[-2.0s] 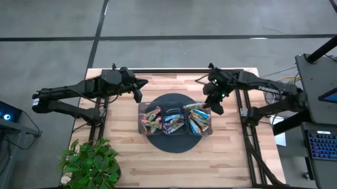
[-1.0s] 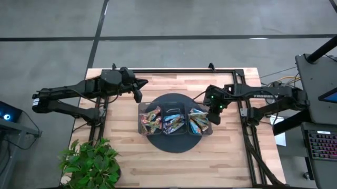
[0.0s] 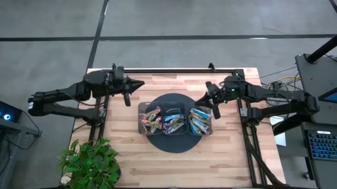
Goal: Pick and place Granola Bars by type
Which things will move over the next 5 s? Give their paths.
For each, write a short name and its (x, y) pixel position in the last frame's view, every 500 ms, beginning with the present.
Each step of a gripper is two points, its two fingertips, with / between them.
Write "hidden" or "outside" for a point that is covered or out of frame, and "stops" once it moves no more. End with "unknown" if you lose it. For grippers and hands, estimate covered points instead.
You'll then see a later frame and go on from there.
robot's left gripper: (144, 82)/(144, 82) (144, 88)/(144, 88) (142, 89)/(142, 89) (141, 87)/(141, 87) (143, 87)/(143, 87) (144, 91)/(144, 91) (141, 96)/(141, 96) (135, 96)/(135, 96) (135, 104)/(135, 104) (135, 100)/(135, 100) (135, 100)/(135, 100)
robot's right gripper: (194, 104)/(194, 104) (202, 100)/(202, 100) (215, 97)/(215, 97) (227, 93)/(227, 93) (221, 95)/(221, 95) (214, 97)/(214, 97) (212, 98)/(212, 98) (211, 99)/(211, 99) (211, 108)/(211, 108) (211, 107)/(211, 107) (213, 111)/(213, 111)

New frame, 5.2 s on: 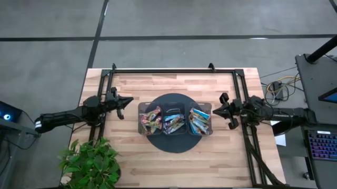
robot's left gripper: (135, 100)/(135, 100) (135, 100)/(135, 100) (135, 100)/(135, 100) (135, 100)/(135, 100) (135, 100)/(135, 100) (136, 108)/(136, 108) (136, 116)/(136, 116) stops

